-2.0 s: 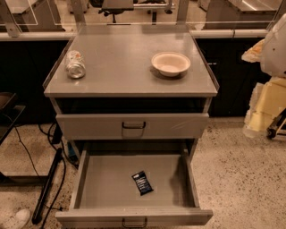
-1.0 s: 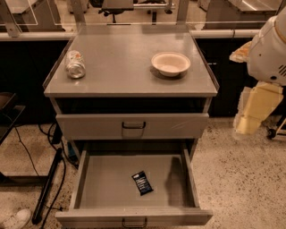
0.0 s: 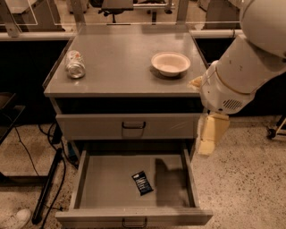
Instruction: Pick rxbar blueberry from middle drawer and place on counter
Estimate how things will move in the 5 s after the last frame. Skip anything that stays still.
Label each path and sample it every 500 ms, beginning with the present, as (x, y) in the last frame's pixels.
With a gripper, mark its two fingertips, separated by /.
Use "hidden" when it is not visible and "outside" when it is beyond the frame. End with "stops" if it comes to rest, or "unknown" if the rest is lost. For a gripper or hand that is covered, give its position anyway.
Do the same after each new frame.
robot gripper with yellow fingers: (188, 85)/(204, 155) (183, 89)/(198, 158) (169, 103)/(180, 168) (165, 107)/(177, 170) (155, 116)/(169, 176) (152, 121)/(167, 179) (147, 127)/(164, 181) (148, 132)/(165, 183) (149, 138)/(166, 186) (145, 144)/(159, 189) (142, 149)/(153, 192)

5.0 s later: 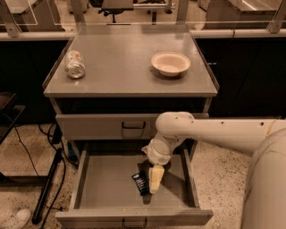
robot gripper with yellow fingers: (142, 149)/(153, 192) (141, 151)/(151, 194) (138, 155)/(146, 197) (136, 158)/(144, 200) (135, 161)/(144, 202) (135, 162)/(144, 202) (135, 164)/(145, 202) (137, 167)/(147, 203) (138, 169)/(146, 200) (139, 171)/(144, 195) (139, 174)/(142, 190)

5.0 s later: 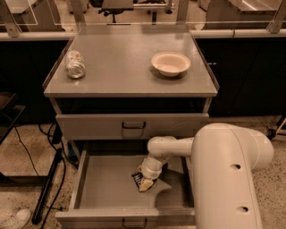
dark blue snack bar: (141, 182) (144, 182) (146, 182) (148, 183) (150, 184) (151, 184) (152, 183) (152, 180) (153, 177) (154, 172) (155, 167)
robot gripper with yellow fingers: (139, 174)/(142, 190) (141, 175)/(144, 189) (144, 176)/(146, 189) (146, 177)/(148, 189) (148, 180)/(149, 188) (149, 179)/(150, 186) (151, 177)/(151, 182) (152, 174)/(152, 178) (152, 171)/(153, 176) (153, 167)/(154, 171) (155, 162)/(156, 166)

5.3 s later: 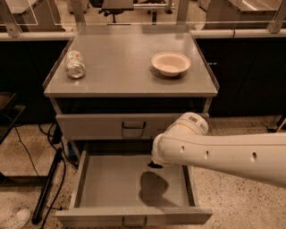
dark blue snack bar: (156, 164) (157, 158) (158, 152) (159, 146) (158, 137) (158, 128) (159, 120) (163, 110) (164, 107) hidden hidden
robot gripper with yellow fingers: (156, 159)/(157, 163) (157, 153)/(158, 157) (159, 147)/(160, 151) (159, 140)/(160, 144) (159, 132)/(160, 136) (159, 123)/(160, 127) (160, 116)/(160, 120) (163, 106)/(164, 110) (164, 103)/(165, 107) (167, 102)/(168, 106) (167, 99)/(168, 103)

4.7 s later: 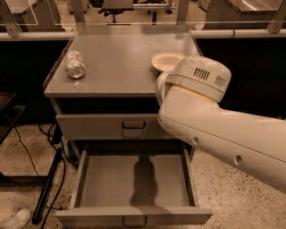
dark blue snack bar: hidden hidden (164, 85) (160, 85) (155, 82) (149, 75) (146, 69) (142, 68) (138, 66) hidden hidden
robot gripper with yellow fingers: (168, 102)/(169, 106) (166, 97)/(167, 101) (164, 81)/(165, 85) (160, 81)/(161, 85) (155, 78)/(155, 82) (149, 71)/(150, 75) (146, 66)/(147, 70) (142, 64)/(142, 68) (138, 63)/(139, 67) (135, 60)/(135, 64) (131, 58)/(131, 62)

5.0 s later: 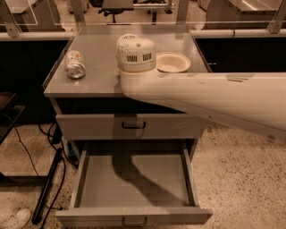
dark blue snack bar: hidden hidden hidden (134, 54) (136, 55) (140, 61) (142, 72) (141, 74) (141, 75) stops
robot gripper with yellow fingers: (131, 58)/(131, 62) (129, 54)/(129, 58) (129, 52)/(129, 56) (130, 50)/(130, 55) (132, 52)/(133, 57) (135, 58)/(136, 62) (137, 68)/(138, 73) (136, 67)/(137, 79) (134, 70)/(136, 85) (132, 75)/(135, 93) (131, 76)/(135, 95)

